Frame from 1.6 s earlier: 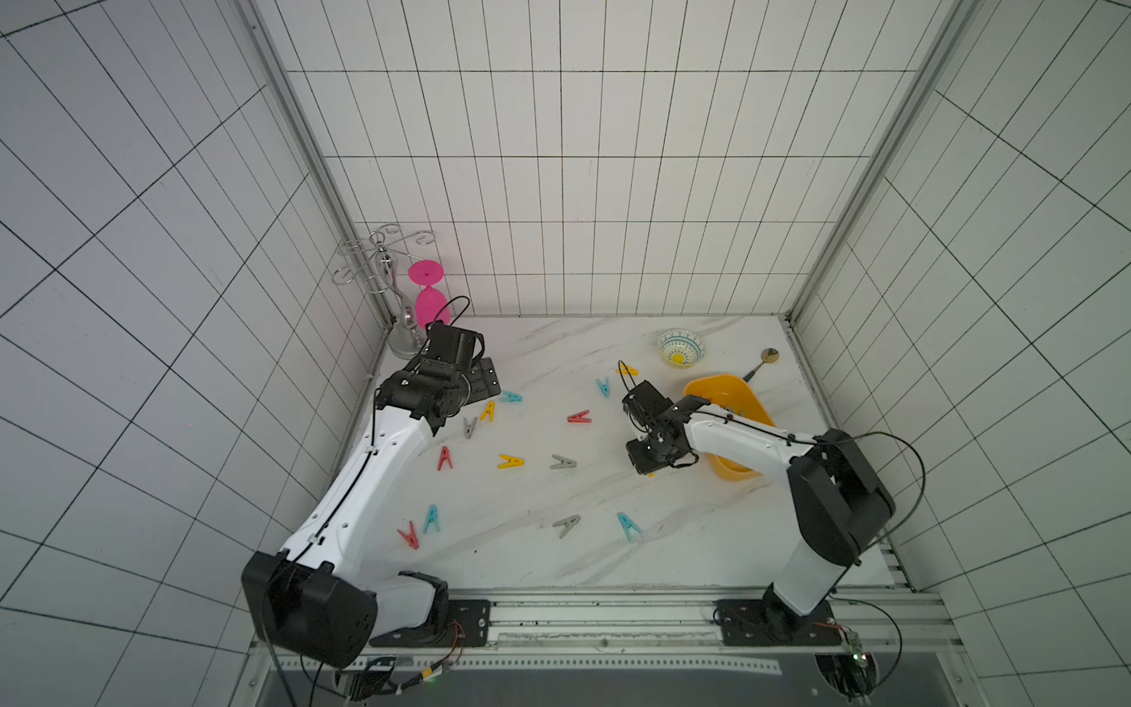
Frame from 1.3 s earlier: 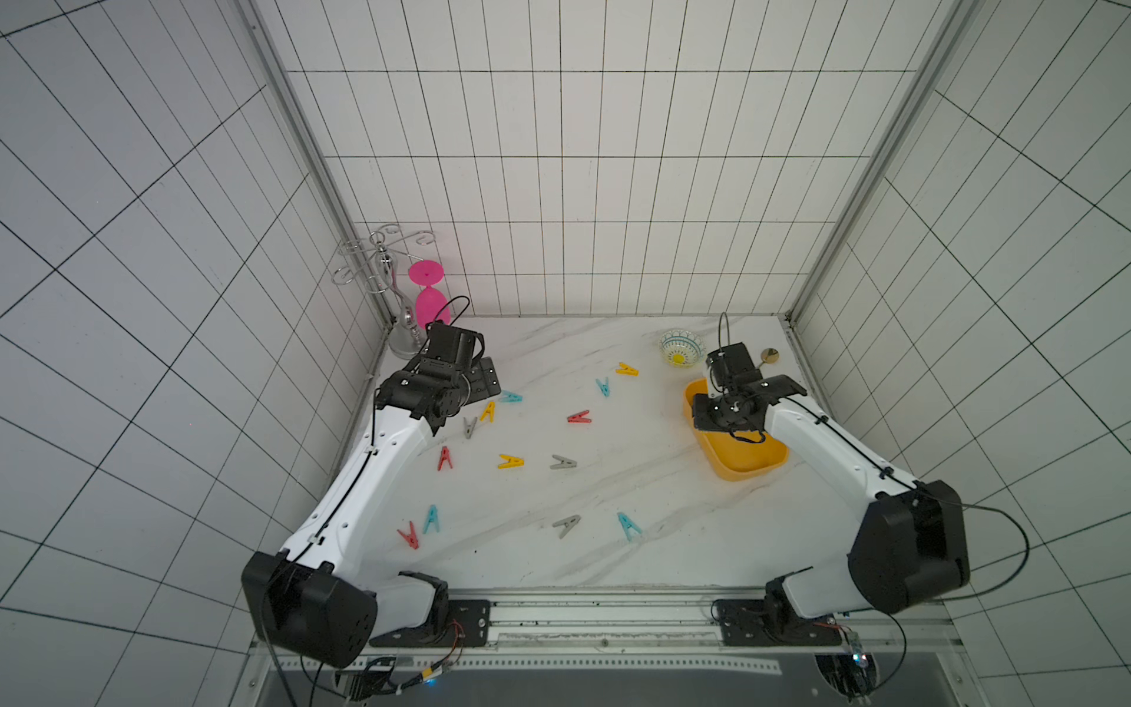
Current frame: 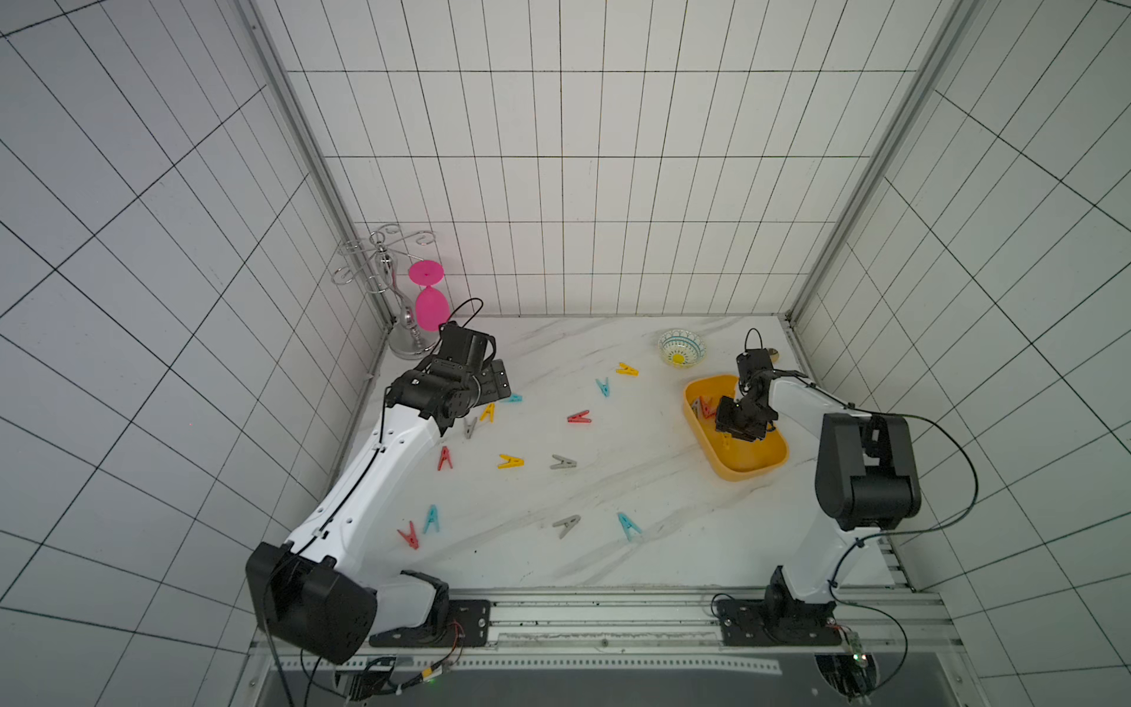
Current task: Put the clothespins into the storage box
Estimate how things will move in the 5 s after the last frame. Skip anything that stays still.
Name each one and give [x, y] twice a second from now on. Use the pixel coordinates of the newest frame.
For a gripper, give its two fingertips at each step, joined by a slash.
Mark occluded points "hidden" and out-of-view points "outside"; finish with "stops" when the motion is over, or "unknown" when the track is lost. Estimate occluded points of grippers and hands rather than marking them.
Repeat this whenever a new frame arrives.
teal clothespin: [627, 525] [627, 525] [627, 525] [627, 525] [627, 525] hidden hidden [735, 444] stops
robot's right gripper: [717, 429]/[732, 435] [707, 414]/[726, 418] [657, 449]/[678, 447] [616, 497]/[636, 489] [616, 516]/[633, 509] [619, 523]/[629, 519] [649, 474]/[657, 473] [728, 434]/[736, 437] [745, 438]/[756, 442] [759, 409]/[781, 417] [762, 413]/[782, 422]

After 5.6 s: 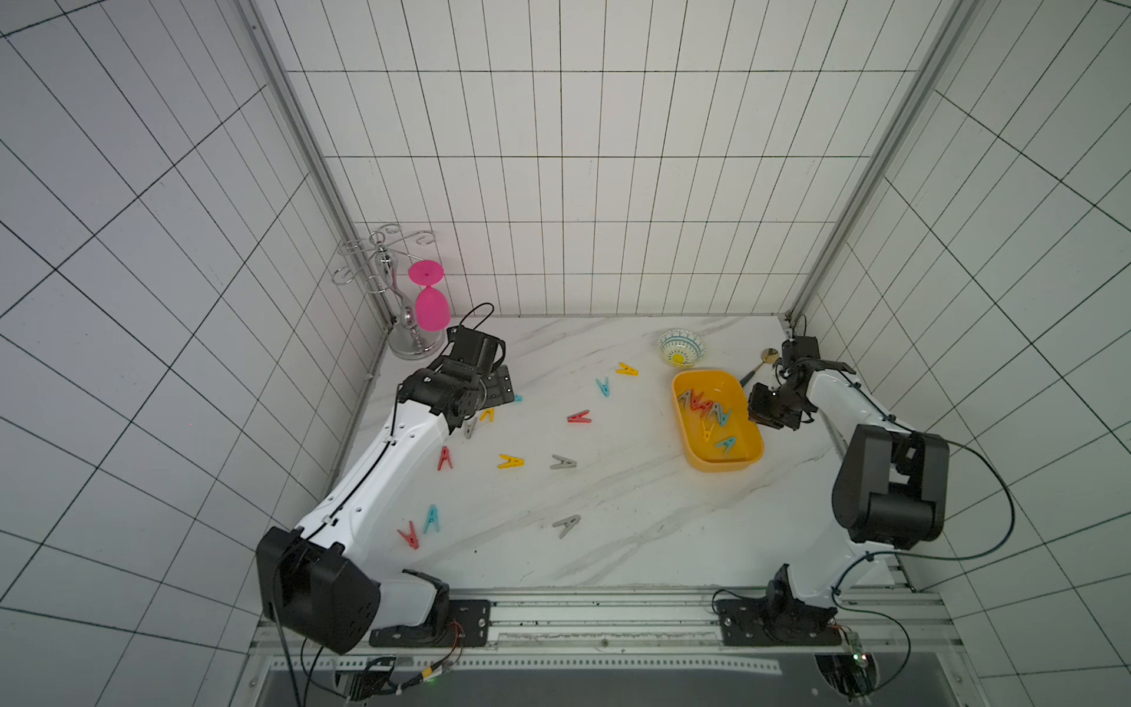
yellow storage box: [716, 419] [699, 413] [691, 415] [681, 423] stops
yellow clothespin: [707, 430] [687, 424] [680, 424] [672, 434] stops
teal clothespin: [726, 442] [706, 439] [698, 440] [689, 448] stops
robot's right gripper: [750, 418]/[755, 420] [723, 420]/[726, 421] [719, 431]/[723, 432] [711, 443]/[717, 444] [712, 390]/[733, 391] [645, 365]/[664, 356] [633, 352]/[651, 342] [621, 362]/[640, 352] [619, 376]/[638, 366] [619, 379]/[632, 371] [621, 377]/[626, 374]

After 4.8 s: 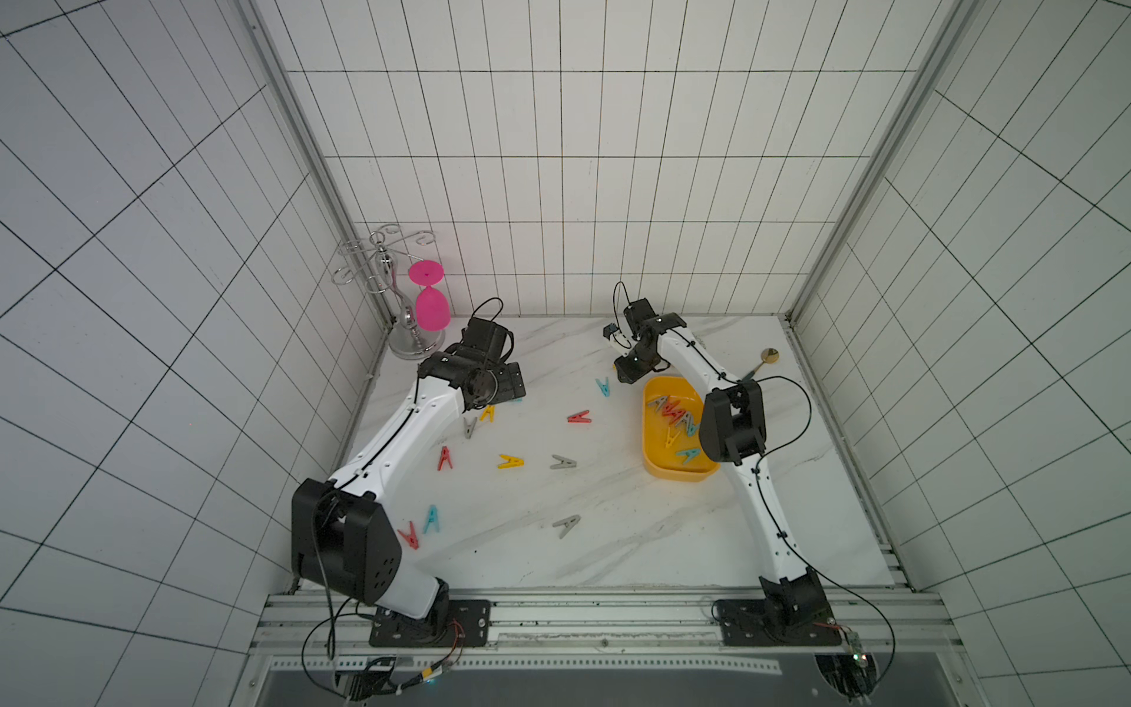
yellow storage box: [680, 428] [680, 428] [680, 428] [680, 428] [680, 428] [680, 428] [680, 428] [680, 428] [676, 428] [661, 442] [659, 444]
yellow clothespin: [672, 438] [672, 438] [672, 438] hidden [672, 438] [672, 438] [672, 438] [672, 438] [665, 438] [649, 452] [647, 454]
teal clothespin: [689, 452] [689, 452] [689, 452] [689, 452] [689, 452] [689, 452] [689, 452] [689, 452] [683, 454] [670, 468] [668, 470]
yellow clothespin: hidden [624, 364] hidden hidden hidden hidden [657, 424] [657, 424] [653, 424] [635, 440] [633, 442]
robot's right gripper: [620, 379]/[628, 374] [623, 377]/[628, 375] [644, 376]/[649, 375] [669, 437]/[674, 436] [660, 431]/[665, 431] [651, 430]/[658, 429] [653, 412]/[671, 410] [707, 424]/[731, 427] [706, 442]/[711, 442] [690, 455]/[703, 455] [666, 390]/[688, 389]

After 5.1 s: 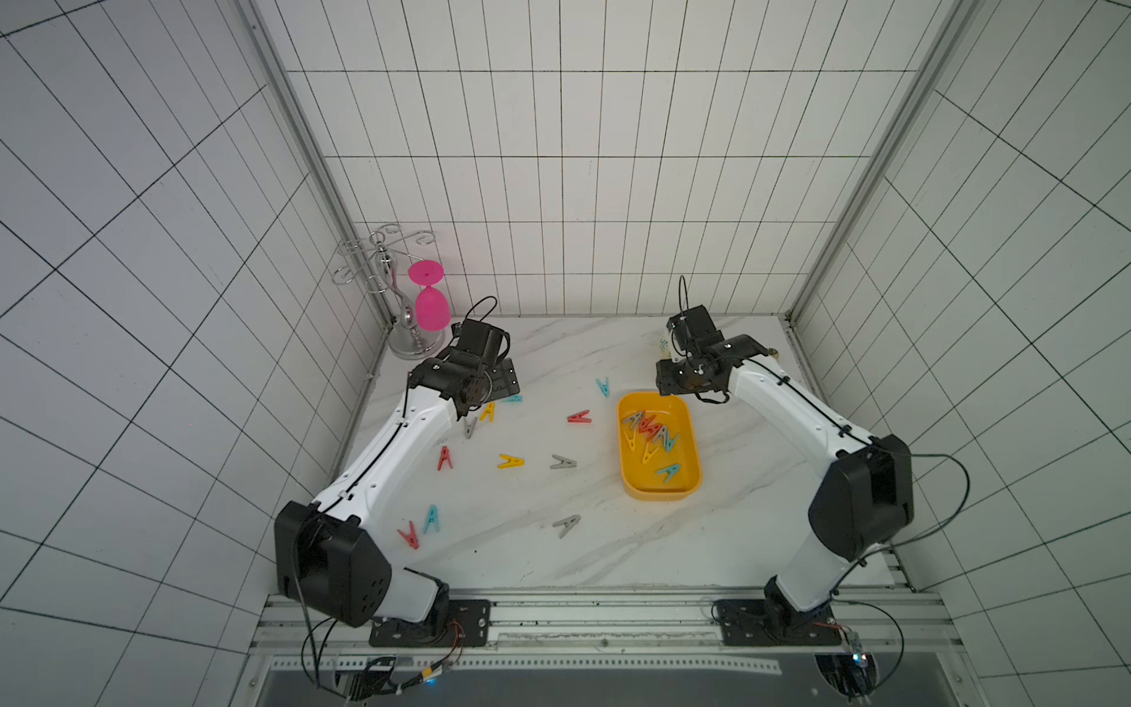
teal clothespin: [603, 385] [603, 385] hidden hidden hidden hidden hidden hidden hidden [671, 484] [672, 488]
robot's right gripper: [658, 383]/[679, 381] [619, 377]/[640, 371] [606, 388]/[626, 380] [603, 393]/[621, 385] [600, 392]/[614, 385] [601, 386]/[608, 383] [619, 363]/[627, 361] [666, 455]/[674, 453] [663, 467]/[672, 466] [660, 464]/[679, 461] [613, 422]/[630, 413]

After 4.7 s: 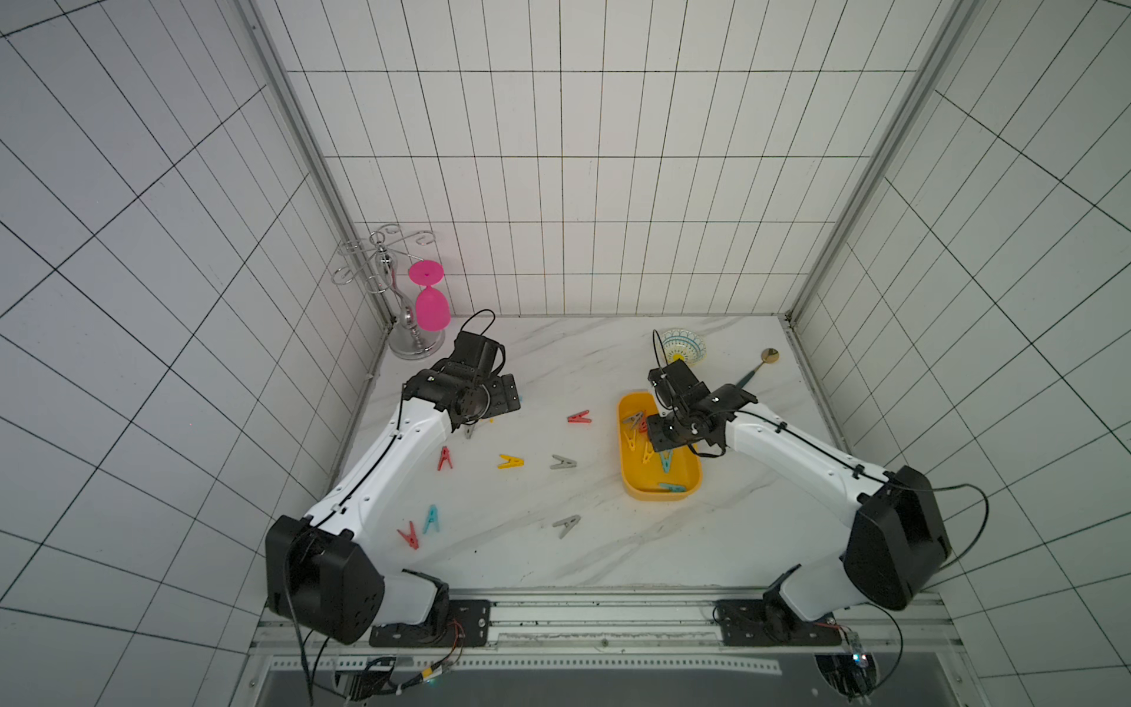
red clothespin: [580, 417] [580, 417] [580, 417] hidden hidden hidden hidden hidden hidden hidden [642, 444]
robot's left gripper: [465, 408]/[510, 396] [446, 415]/[490, 398] [439, 416]/[483, 398] stops
robot's right gripper: [649, 437]/[668, 432] [591, 423]/[606, 411] [584, 426]/[597, 414] [584, 428]/[593, 417] [582, 427]/[592, 417] [582, 425]/[585, 422] [589, 395]/[591, 394] [643, 440]/[646, 440] [638, 446]/[644, 445] [614, 440]/[630, 430] [567, 465]/[577, 448]

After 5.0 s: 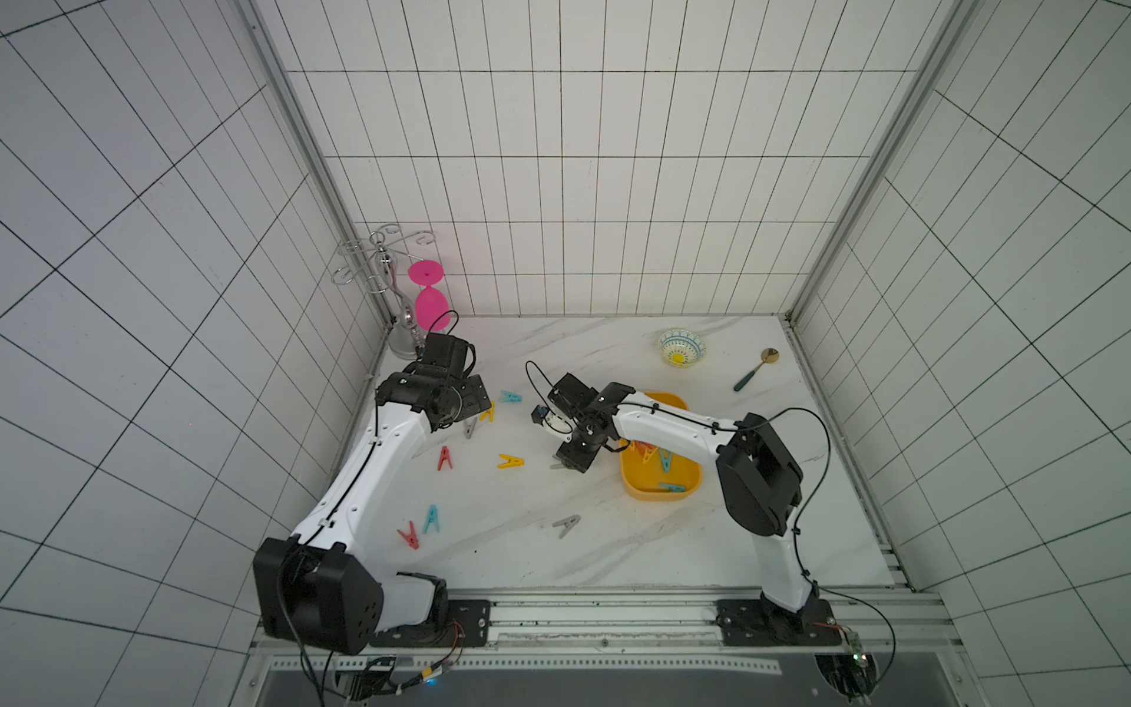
grey clothespin: [564, 461] [564, 461] [564, 461] [567, 433] hidden [666, 430] hidden hidden [668, 433] stops
robot's right gripper: [567, 465]/[577, 448] [565, 474]/[574, 457] [563, 471]/[567, 462] [567, 434]/[572, 430] [659, 417]/[666, 415] [670, 431]/[678, 430] [663, 425]/[678, 423] [582, 479]/[592, 462] [575, 531]/[579, 509] [569, 535]/[573, 512] [566, 520]/[568, 512]

